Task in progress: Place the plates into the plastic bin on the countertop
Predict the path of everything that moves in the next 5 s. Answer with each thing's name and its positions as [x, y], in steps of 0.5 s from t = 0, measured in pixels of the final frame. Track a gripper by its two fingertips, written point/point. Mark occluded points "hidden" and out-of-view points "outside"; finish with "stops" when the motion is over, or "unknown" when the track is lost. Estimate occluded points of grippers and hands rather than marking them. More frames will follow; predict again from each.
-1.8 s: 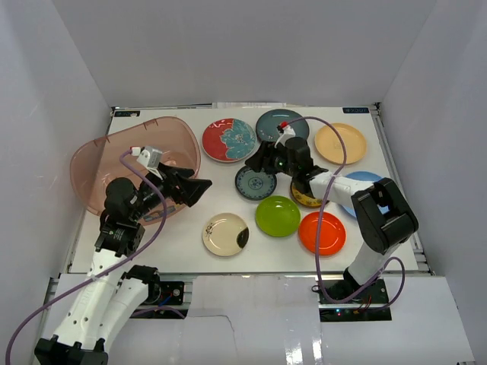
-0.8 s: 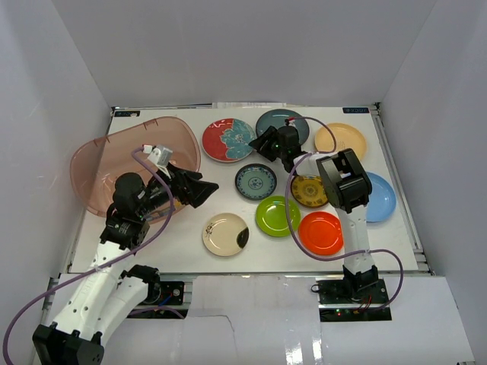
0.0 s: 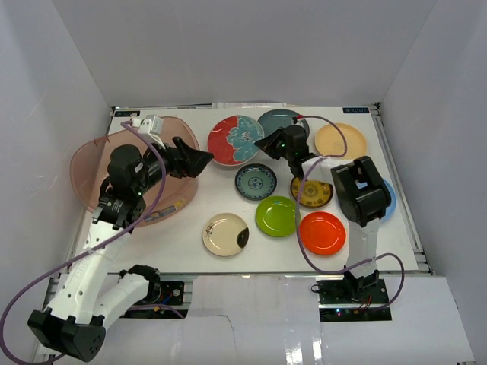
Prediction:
red and teal floral plate: [236, 140] [246, 140] [244, 146] [205, 134] [164, 157] [151, 173] [151, 181] stops
large dark teal plate: [282, 129] [282, 129] [282, 129] [282, 129] [282, 129] [282, 129] [282, 129] [281, 128] [277, 132] [267, 136] [258, 145]
robot's left gripper: [193, 151]/[212, 153] [204, 157]/[222, 153] [219, 150]/[219, 150] [194, 146]/[194, 146] [138, 167]/[138, 167] [135, 187]/[144, 167] [126, 194]/[138, 173] [122, 191]/[136, 171] [160, 153]/[180, 143] [202, 156]/[221, 150] [216, 156]/[231, 151]
robot's right gripper: [257, 142]/[257, 142] [274, 140]/[274, 140] [269, 147]/[269, 147] [271, 144]/[275, 146] [279, 156]/[289, 157] [285, 153]/[298, 158] [287, 146]/[298, 155] [290, 141]/[298, 151] [291, 138]/[291, 138] [288, 143]/[289, 143] [277, 157]/[277, 157]

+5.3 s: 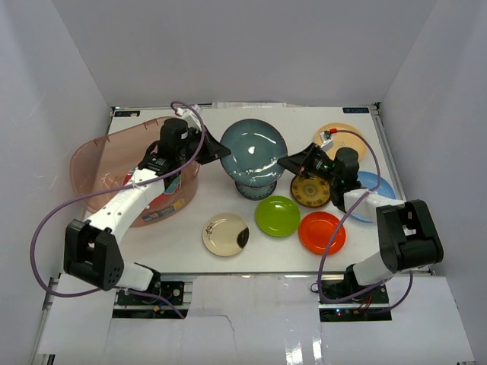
large dark teal plate: [253, 153] [183, 143] [145, 162] [147, 173] [146, 182] stops
large pale yellow plate: [340, 144] [340, 144] [340, 144] [340, 144] [340, 144] [340, 144] [339, 143] [338, 133] [344, 108] [350, 95] [348, 102]
robot's left gripper: [228, 151]/[228, 151] [164, 150]/[164, 150] [127, 171]/[127, 171] [131, 181]/[131, 181] [124, 197]/[138, 178] [117, 198]/[133, 180] [132, 167]/[154, 154] [230, 171]/[251, 171] [311, 184]/[326, 189] [330, 192]/[346, 198] [336, 192]/[348, 196]
robot's right gripper: [277, 160]/[277, 161] [275, 166]/[279, 166] [257, 199]/[267, 195] [246, 222]/[257, 216] [254, 195]/[266, 192] [327, 149]/[339, 154] [354, 154]/[367, 163] [356, 152]/[356, 152] [373, 109]/[373, 109] [377, 110]/[377, 110] [377, 113]/[377, 113]

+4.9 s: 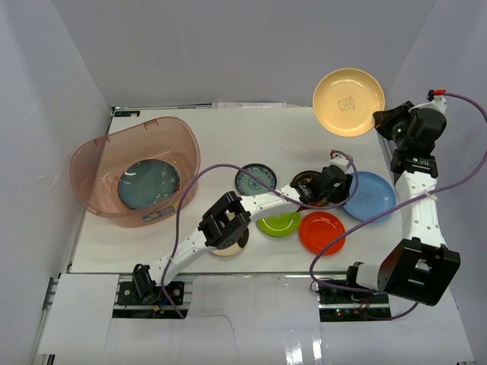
light blue plate: [368, 197] [366, 207] [338, 206] [259, 181] [180, 156] [151, 155] [149, 168] [147, 181] [147, 183] hidden hidden
large pale yellow plate: [348, 103] [348, 100] [337, 98] [298, 99] [260, 100] [219, 118] [188, 141] [157, 164] [151, 176] [145, 182] [145, 182]
robot's left gripper: [336, 191]/[349, 196] [341, 195]/[342, 195] [341, 191]/[342, 191] [296, 147]/[297, 147] [140, 134]/[141, 134] [128, 175]/[128, 174] [124, 194]/[134, 179] [107, 151]/[122, 131] [163, 176]/[179, 165] [191, 203]/[203, 196] [203, 243]/[221, 236]
robot's right gripper: [377, 113]/[377, 113] [377, 111]/[377, 111] [380, 101]/[380, 101] [400, 73]/[400, 73] [319, 82]/[319, 82] [227, 115]/[227, 115] [194, 129]/[194, 129] [177, 149]/[177, 149] [163, 154]/[175, 150] [256, 143]/[256, 143] [336, 181]/[345, 187]

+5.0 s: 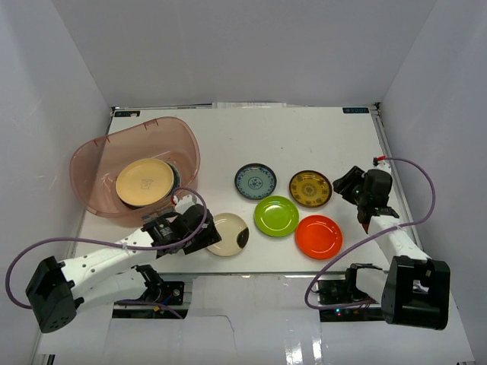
cream plate with black patch: [225, 234] [225, 234] [230, 229] [236, 217] [180, 150] [148, 175] [143, 181] stops
yellow patterned plate with brown rim: [310, 189] [309, 189] [315, 174] [316, 144] [282, 148] [211, 144] [162, 153] [146, 178] stops
robot's left gripper: [201, 245]/[220, 237] [194, 243]/[211, 235] [206, 234]/[208, 233] [215, 216]/[215, 216] [160, 156]/[160, 156] [131, 185]/[131, 185] [116, 163]/[128, 143] [141, 150]/[154, 136] [222, 178]/[239, 173] [236, 189]/[255, 185] [230, 188]/[244, 183]
robot's right gripper: [335, 182]/[345, 188] [326, 191]/[331, 195] [332, 183]/[332, 183] [338, 148]/[338, 148] [303, 146]/[303, 146] [230, 136]/[230, 136] [178, 142]/[178, 142] [154, 165]/[166, 161] [270, 152]/[271, 152] [298, 205]/[307, 205] [292, 210]/[297, 211]

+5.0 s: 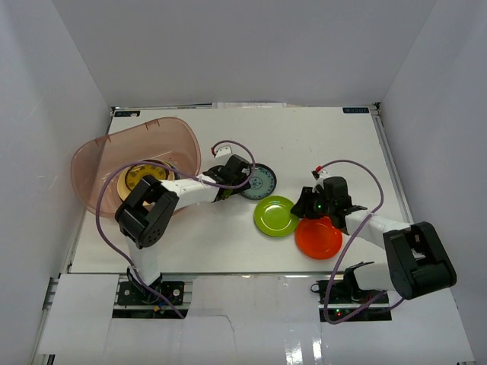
small blue patterned plate: [256, 182] [255, 181] [242, 167] [187, 127] [150, 179] [148, 178] [148, 178] [148, 178] [148, 178] [148, 178] hidden
lime green plate: [276, 216] [274, 211] [279, 191] [272, 176] [211, 172] [162, 151] [147, 179] [145, 175] stops
orange plate: [319, 236] [319, 236] [319, 236] [319, 236] [319, 236] [319, 236] [319, 236] [319, 236] [319, 236] [323, 238] [272, 164]
robot's left gripper: [230, 188]/[245, 183] [235, 183]/[238, 182] [239, 167]/[240, 167] [147, 131]/[147, 130] [131, 188]/[134, 183] [115, 159]/[130, 138] [145, 148]/[161, 135] [206, 159]/[220, 154] [286, 224]/[302, 226] [304, 229]/[304, 229] [247, 162]/[247, 162]
robot's right gripper: [291, 210]/[298, 210] [292, 203]/[292, 203] [304, 179]/[304, 179] [298, 169]/[298, 169] [226, 153]/[226, 153] [177, 136]/[177, 136] [155, 159]/[167, 156] [247, 132]/[247, 132] [318, 171]/[318, 171] [325, 176]/[325, 176] [322, 174]/[332, 174]

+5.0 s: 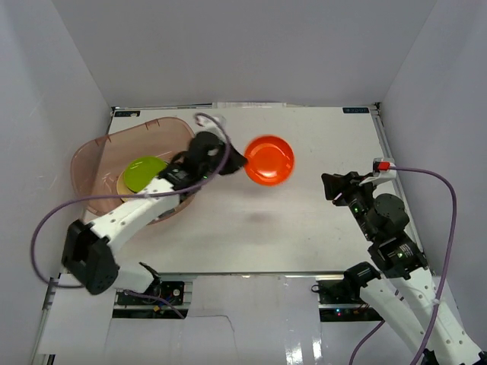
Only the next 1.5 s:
orange plate: [269, 160] [167, 160] [149, 169] [148, 171]
robot's left gripper: [247, 161]/[247, 161] [136, 165]/[136, 165] [127, 180]/[136, 166] [140, 162]/[156, 145]
robot's right gripper: [322, 174]/[332, 174] [295, 187]/[303, 187] [292, 188]/[300, 187] [288, 184]/[308, 181]

